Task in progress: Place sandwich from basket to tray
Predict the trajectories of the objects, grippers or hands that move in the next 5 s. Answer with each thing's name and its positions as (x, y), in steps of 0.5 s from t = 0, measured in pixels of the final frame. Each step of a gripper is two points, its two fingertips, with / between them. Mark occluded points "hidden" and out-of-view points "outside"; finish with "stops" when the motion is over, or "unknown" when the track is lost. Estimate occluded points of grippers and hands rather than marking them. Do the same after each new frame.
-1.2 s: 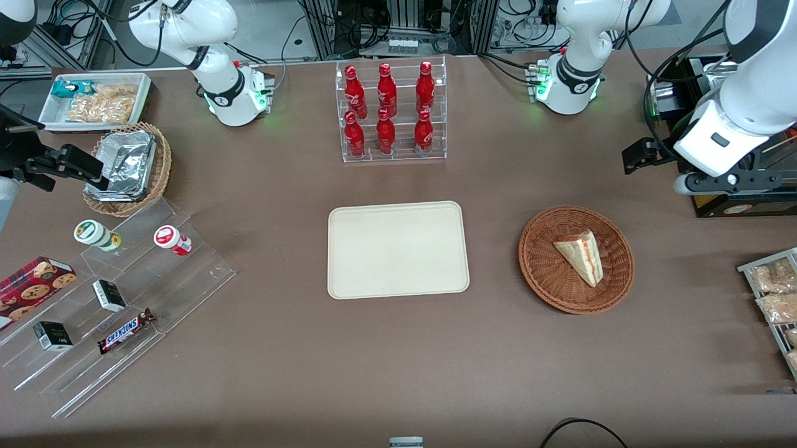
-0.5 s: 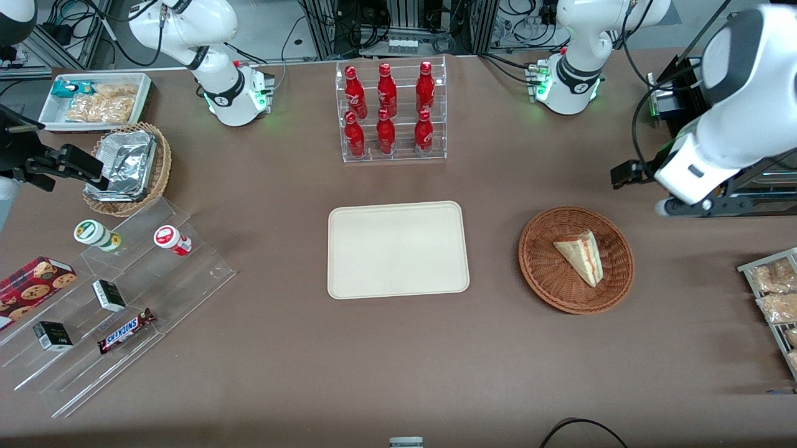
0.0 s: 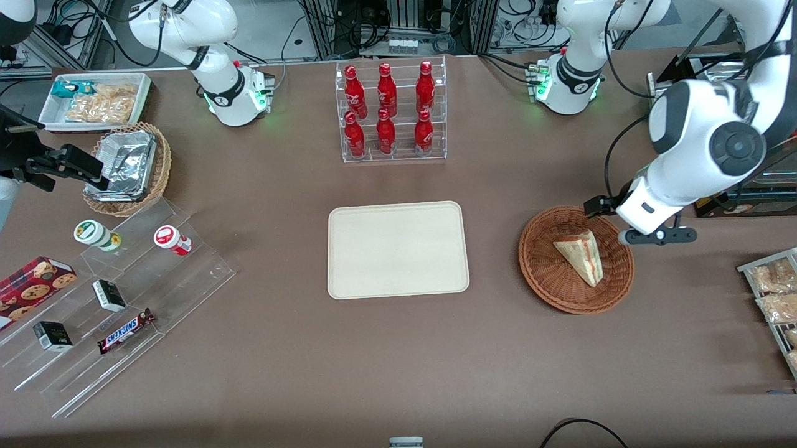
triangular sandwich: (580, 256) (580, 256) (580, 256) (580, 256) (581, 255) (582, 252) (551, 250) (495, 248) (436, 245) (406, 245) (399, 247)
gripper: (590, 215)/(630, 214) (578, 238)/(613, 231) (576, 244)/(603, 225) (571, 250)/(596, 229) (568, 253)/(588, 236) (578, 248)/(582, 244) (554, 231)/(559, 228) (488, 227)/(493, 225) (432, 226)/(437, 225) (399, 226)/(404, 225) (395, 231)/(400, 230)

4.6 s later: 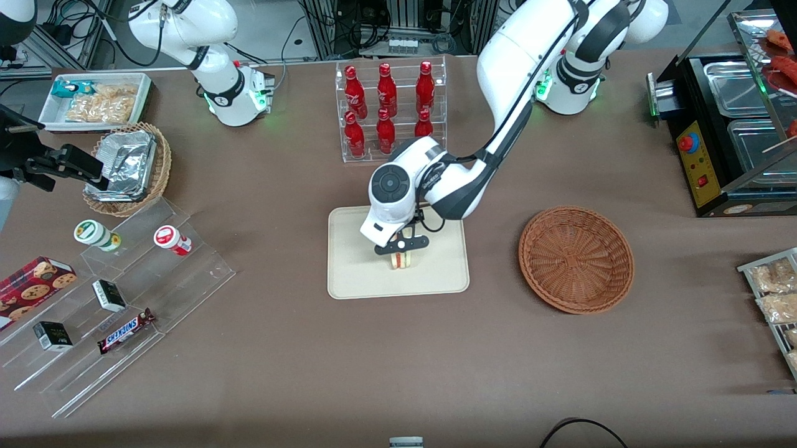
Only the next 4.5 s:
gripper: (396, 228)/(401, 227) (396, 232)/(400, 231) (385, 236)/(406, 232) (383, 223)/(419, 216) (427, 220)/(464, 208) (464, 226)/(503, 214) (514, 220)/(555, 209) (563, 191)/(608, 185) (608, 168)/(657, 169) (644, 157)/(695, 159)

